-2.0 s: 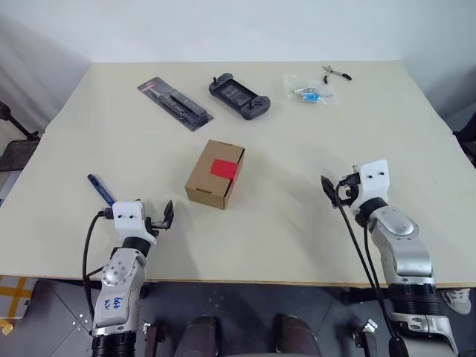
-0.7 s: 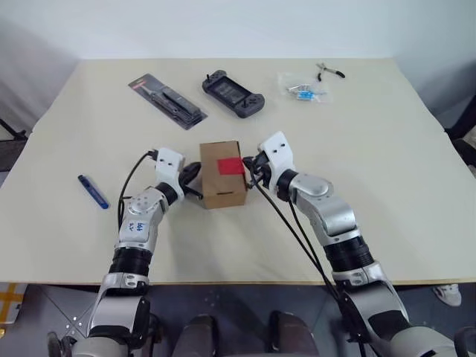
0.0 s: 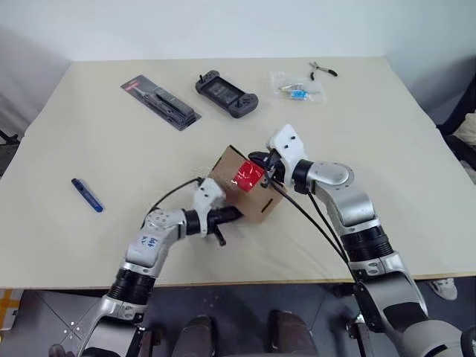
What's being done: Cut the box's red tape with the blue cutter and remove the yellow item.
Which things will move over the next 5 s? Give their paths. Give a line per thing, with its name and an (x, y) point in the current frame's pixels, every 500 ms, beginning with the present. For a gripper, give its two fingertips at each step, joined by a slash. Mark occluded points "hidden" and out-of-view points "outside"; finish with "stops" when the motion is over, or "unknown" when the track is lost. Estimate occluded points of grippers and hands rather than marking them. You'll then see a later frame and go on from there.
cardboard box with red tape: (247, 184) (257, 184) (266, 184) (269, 184) (271, 197) (273, 201) stops
blue utility cutter: (87, 195) (87, 195) (97, 190) (99, 187) (100, 186) (100, 186) hidden (94, 190) (98, 188) stops
left gripper: (241, 211)/(242, 214) (228, 200)/(229, 202) (199, 138)/(200, 141) (236, 161)/(237, 163) (233, 178)/(234, 181) (203, 180)/(212, 184) (128, 178)/(157, 186) (72, 195)/(110, 193) (66, 201)/(100, 191) (81, 202)/(106, 193) (99, 197)/(105, 194)
right gripper: (248, 156)/(250, 154) (302, 117)/(305, 115) (335, 196)/(335, 193) (292, 207)/(292, 205) (301, 217)/(301, 215) (310, 209)/(316, 201) (316, 181)/(334, 159) (300, 175)/(315, 148) (289, 170)/(304, 142) (286, 172)/(301, 144) (284, 173)/(299, 145)

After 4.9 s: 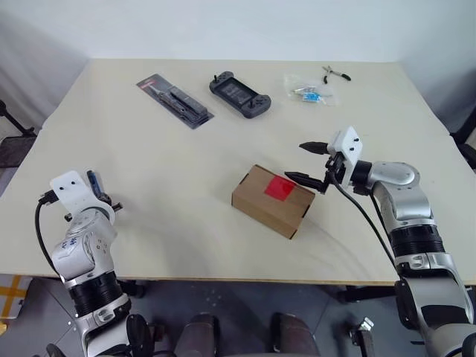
cardboard box with red tape: (272, 202) (270, 202) (266, 201) (262, 201) (257, 201) (257, 201) stops
blue utility cutter: (97, 189) (102, 178) (133, 181) (155, 217) (176, 252) (182, 254) (185, 248) (186, 247) (187, 252) (189, 257) (188, 258)
left gripper: (98, 199)/(105, 196) (101, 190)/(108, 189) (126, 193)/(130, 196) (145, 222)/(147, 227) (163, 251)/(163, 258) (168, 253)/(169, 259) (171, 249)/(172, 254) (174, 248)/(176, 255) (176, 253)/(177, 260) (177, 257)/(178, 264) (177, 258)/(177, 265)
right gripper: (284, 173)/(299, 146) (283, 171)/(297, 143) (274, 177)/(286, 149) (238, 205)/(246, 189) (203, 233)/(205, 228) (196, 234)/(198, 231) (193, 220)/(194, 218) (193, 208)/(194, 205) (200, 216)/(202, 213) (208, 224)/(209, 222) (212, 248)/(212, 245)

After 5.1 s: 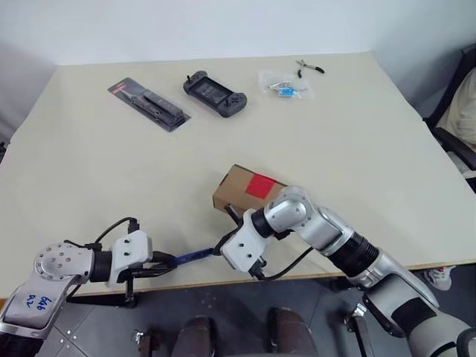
blue utility cutter: (187, 258) (186, 259) (185, 260) (182, 246) (179, 230) (175, 205) (197, 198) (207, 197) stops
left gripper: (176, 258)/(177, 266) (175, 260)/(176, 267) (175, 260)/(176, 268) (171, 248)/(173, 255) (167, 234)/(169, 239) (163, 210)/(165, 215) (187, 205)/(190, 210) (193, 205)/(196, 211) (195, 205)/(199, 211) stops
right gripper: (213, 254)/(213, 251) (207, 254)/(207, 251) (202, 256)/(202, 253) (201, 239)/(202, 229) (206, 217)/(207, 197) (206, 172)/(213, 143) (210, 180)/(210, 147) (213, 201)/(206, 167) (209, 202)/(203, 180) (205, 201)/(201, 195) (205, 201)/(201, 195)

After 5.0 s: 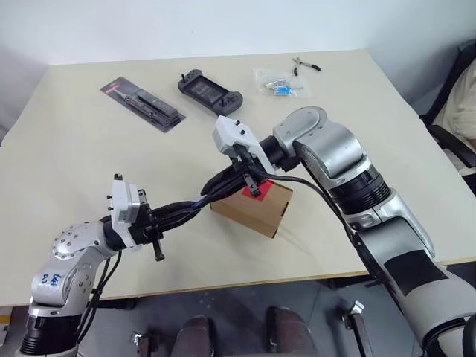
cardboard box with red tape: (251, 202) (251, 202) (254, 202) (251, 201) (254, 200) (257, 200) (258, 200) stops
blue utility cutter: (210, 196) (201, 183) (236, 138) (269, 146) (269, 158) (270, 168) (278, 171) (286, 175) (278, 173) (305, 185) (335, 143)
left gripper: (197, 203)/(201, 209) (179, 187)/(196, 216) (168, 192)/(185, 221) (235, 183)/(236, 186) (240, 186)/(241, 189) stops
right gripper: (205, 201)/(201, 195) (212, 178)/(208, 173) (244, 137)/(244, 131) (272, 147)/(274, 139) (270, 159)/(273, 152) (270, 169)/(273, 162) (281, 172)/(284, 166) (288, 175)/(290, 169) (279, 173)/(282, 167) (304, 186)/(306, 180) (344, 147)/(347, 140)

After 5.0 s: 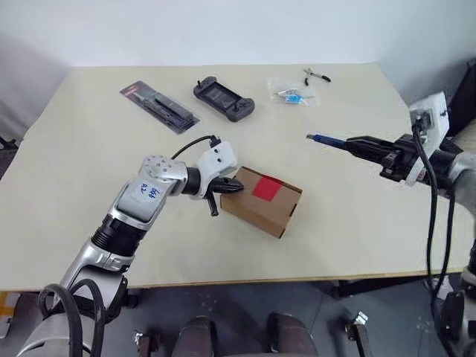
cardboard box with red tape: (261, 202) (257, 201) (256, 201) (254, 202) (237, 206) (219, 212) (223, 212) (223, 212) (227, 213) stops
blue utility cutter: (335, 143) (344, 183) (342, 191) (345, 191) hidden (343, 190) hidden (346, 190) (344, 191) stops
left gripper: (244, 186)/(244, 188) (234, 179)/(234, 181) (213, 175)/(213, 177) (211, 212)/(211, 215) (211, 199)/(211, 202) (205, 194)/(205, 197) (182, 178)/(182, 181) (220, 192)/(220, 194) stops
right gripper: (344, 147)/(347, 140) (346, 187)/(354, 179) (332, 187)/(353, 171) (291, 183)/(296, 173) (264, 194)/(266, 189) (245, 204)/(246, 201) (277, 191)/(284, 178) (244, 199)/(261, 172) (261, 213)/(276, 194) (275, 224)/(289, 208) (261, 220)/(270, 210)

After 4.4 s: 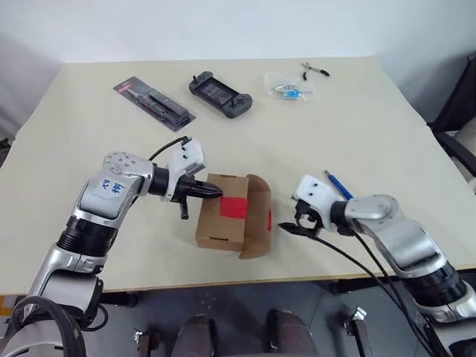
cardboard box with red tape: (231, 214) (229, 214) (227, 214) (227, 214) (239, 206) (245, 199) (245, 206) (244, 210) (243, 209) (257, 187) (259, 178)
yellow rounded item: hidden hidden hidden hidden hidden hidden hidden (227, 208) (224, 207) (241, 188) hidden
left gripper: (222, 193)/(222, 195) (223, 193)/(223, 195) (224, 193)/(224, 195) (225, 193)/(225, 195) (226, 189)/(226, 191) (217, 195)/(217, 198) (194, 174)/(194, 176) (207, 182)/(207, 185) (216, 204)/(215, 207) (201, 231)/(200, 234) (214, 191)/(214, 194)
right gripper: (277, 225)/(292, 208) (264, 221)/(273, 210) (251, 217)/(255, 212) (249, 216)/(250, 214) (258, 200)/(260, 198) (259, 183)/(260, 181) (261, 183)/(263, 181) (266, 184)/(267, 182) (269, 180)/(270, 177) (283, 163)/(283, 158) (278, 168)/(278, 165)

